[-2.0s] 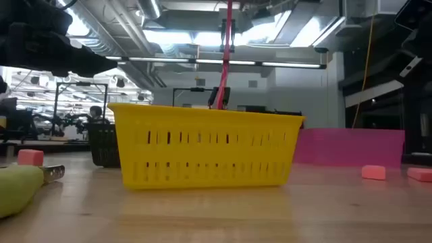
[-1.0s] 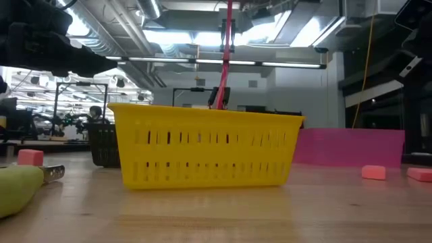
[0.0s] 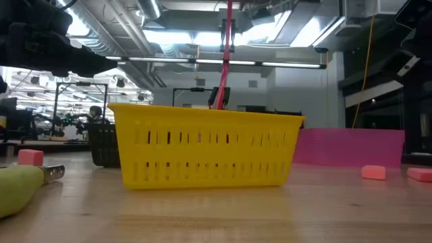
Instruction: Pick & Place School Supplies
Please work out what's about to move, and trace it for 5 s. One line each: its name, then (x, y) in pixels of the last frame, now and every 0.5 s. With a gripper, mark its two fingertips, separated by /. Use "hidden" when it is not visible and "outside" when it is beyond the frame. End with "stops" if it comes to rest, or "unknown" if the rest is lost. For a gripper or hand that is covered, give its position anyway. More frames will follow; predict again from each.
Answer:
robot's left gripper: (116, 65)/(106, 62) (116, 65)/(106, 62) (116, 65)/(106, 62) (115, 21)/(106, 3) outside (123, 45)/(115, 27) outside (140, 45)/(150, 46) (114, 124)/(121, 124) (128, 130)/(128, 130) (133, 144)/(133, 144)
robot's right gripper: outside/(424, 7) outside outside outside outside outside outside outside outside outside outside

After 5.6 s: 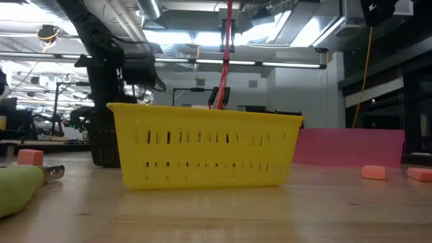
robot's left gripper: (118, 148)/(119, 148) (117, 129)/(117, 129) (128, 104)/(126, 110) (138, 100)/(131, 110) (117, 105)/(110, 113) (115, 112)/(110, 116) (124, 123)/(117, 128) (126, 123)/(120, 127) (130, 123)/(123, 128) (133, 125)/(126, 129) (136, 126)/(130, 131)

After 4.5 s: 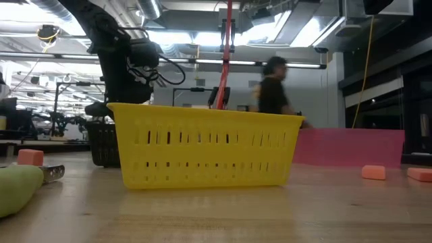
robot's left gripper: (133, 125)/(126, 129) (136, 126)/(130, 131) (133, 129)/(129, 131) (128, 132)/(128, 132) (134, 111)/(133, 111) (135, 91)/(135, 91) (138, 46)/(138, 46) outside outside outside outside

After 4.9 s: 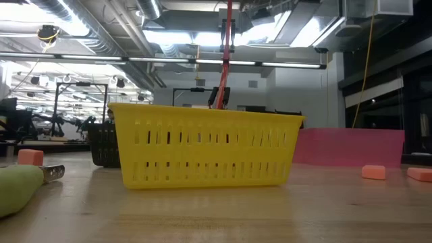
robot's right gripper: outside outside outside outside outside outside outside outside outside outside (303, 27)/(300, 21)

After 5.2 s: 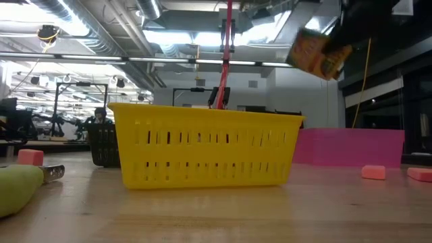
orange crayon box: (319, 54) (329, 98) (328, 130) hidden hidden hidden hidden hidden hidden hidden hidden
robot's right gripper: (320, 45)/(320, 40) (320, 85)/(323, 80) (315, 112)/(319, 105) (314, 100)/(314, 105) outside outside outside outside (411, 100)/(411, 100) (320, 75)/(320, 75) (313, 73)/(313, 73)

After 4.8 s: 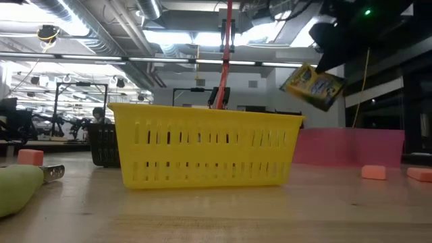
yellow and green crayon box: (314, 86) (320, 114) hidden hidden hidden hidden hidden hidden hidden hidden hidden
robot's left gripper: outside outside outside (76, 48)/(70, 31) (26, 92)/(25, 86) outside outside outside outside outside outside
robot's right gripper: (315, 64)/(315, 64) (317, 94)/(317, 94) (311, 98)/(317, 94) (299, 52)/(303, 54) outside outside outside outside outside outside outside

